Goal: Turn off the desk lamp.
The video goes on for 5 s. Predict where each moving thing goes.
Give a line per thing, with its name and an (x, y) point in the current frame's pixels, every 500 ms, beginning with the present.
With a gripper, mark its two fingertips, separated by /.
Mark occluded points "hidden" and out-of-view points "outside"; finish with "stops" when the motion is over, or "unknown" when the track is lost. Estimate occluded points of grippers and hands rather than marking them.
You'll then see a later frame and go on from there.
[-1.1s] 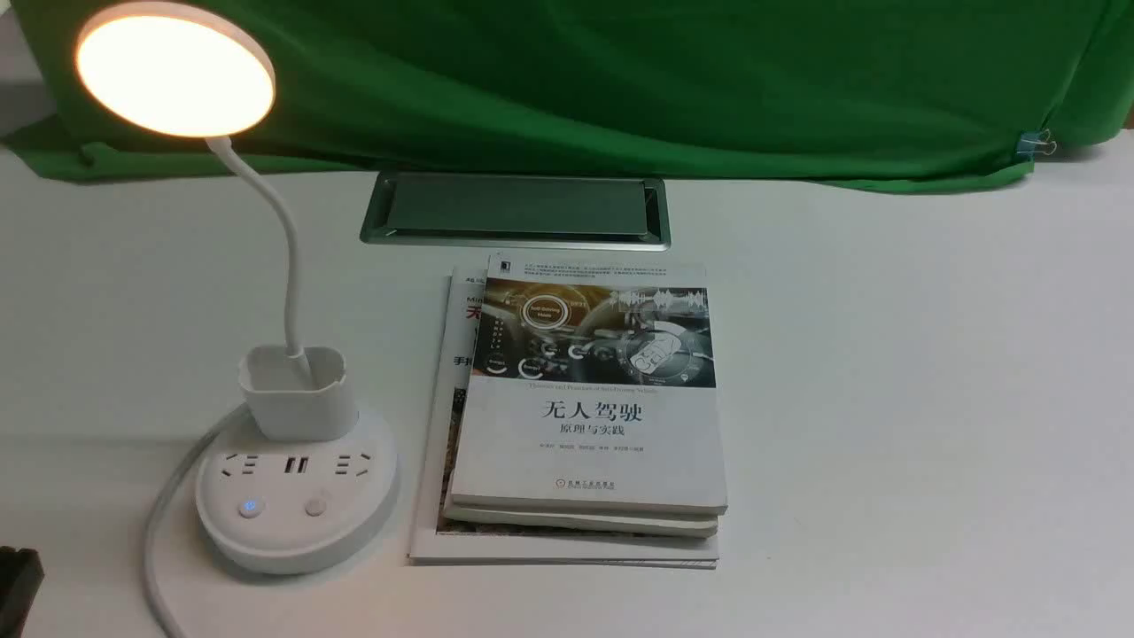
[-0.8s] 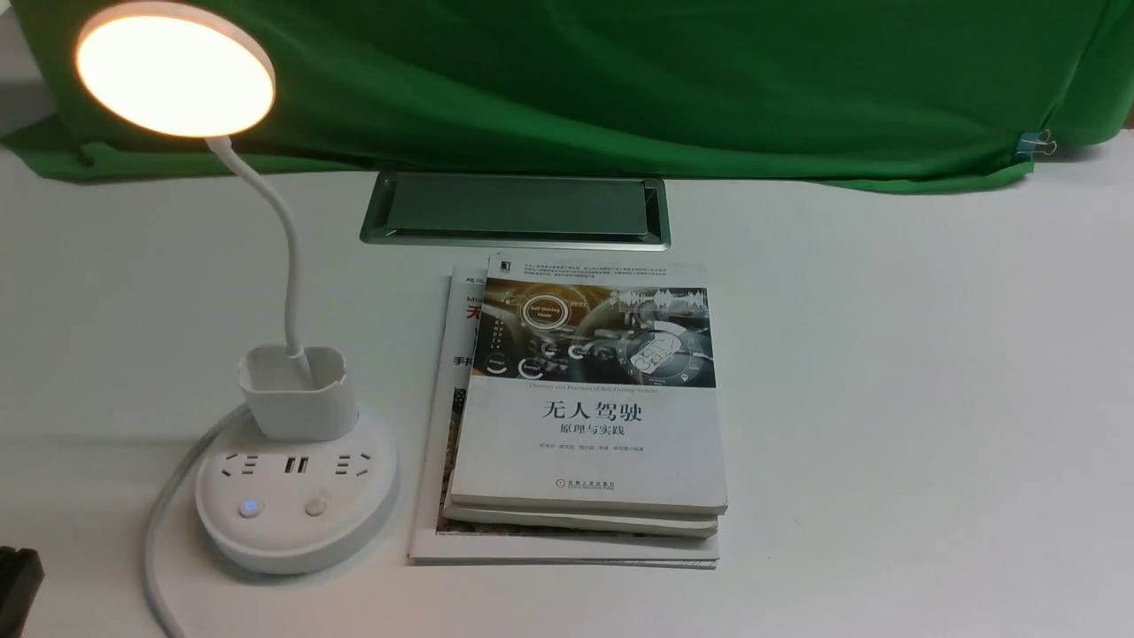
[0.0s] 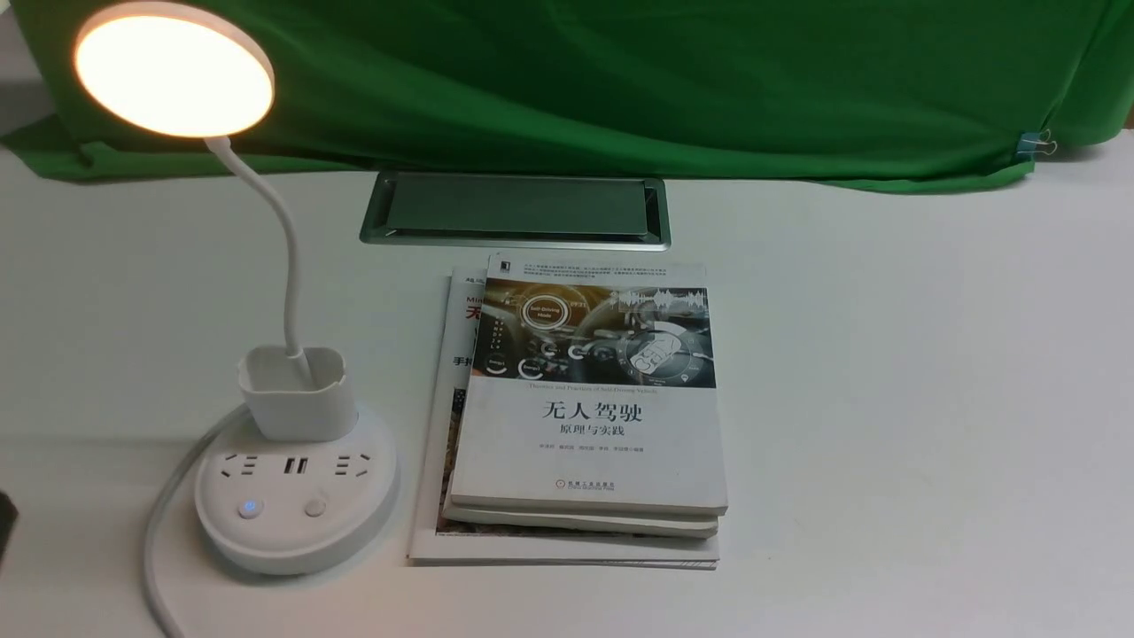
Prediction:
robot's left gripper: outside outside outside (128, 477)/(131, 477) (295, 502)/(298, 503) (334, 501)/(337, 501) (323, 424)/(326, 425) (342, 493)/(345, 494) (298, 406)/(301, 406) (322, 492)/(325, 492) (306, 495)/(309, 495)

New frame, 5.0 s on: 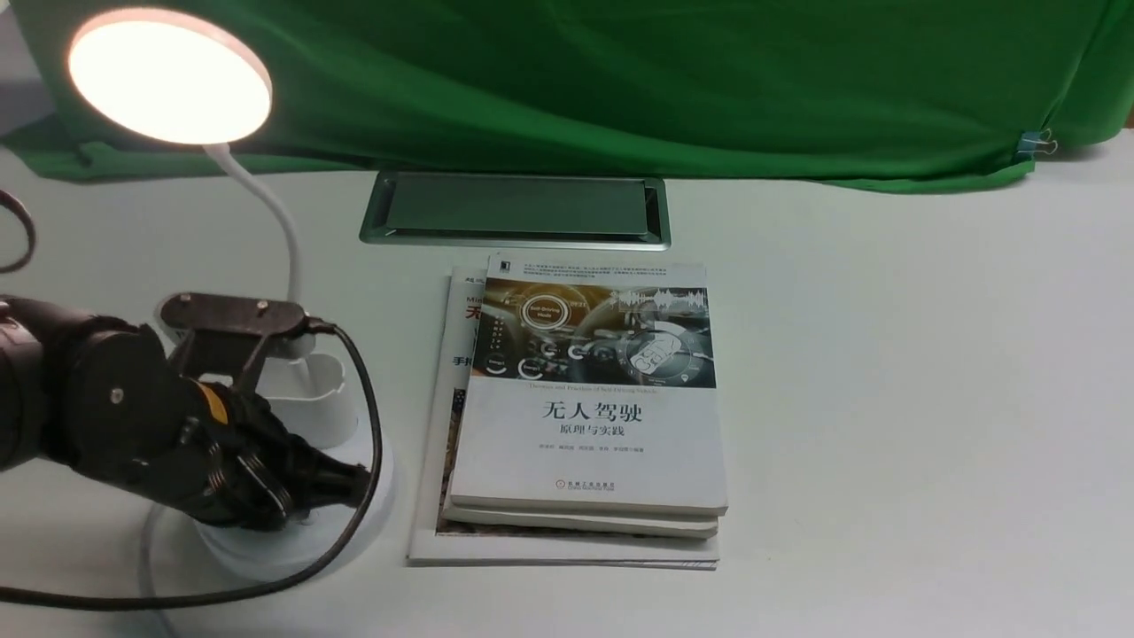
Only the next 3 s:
robot's left gripper: (306, 500)/(308, 500) (319, 499)/(321, 499) (157, 393)/(161, 393) outside outside (38, 600)/(42, 601) (40, 593)/(44, 594)

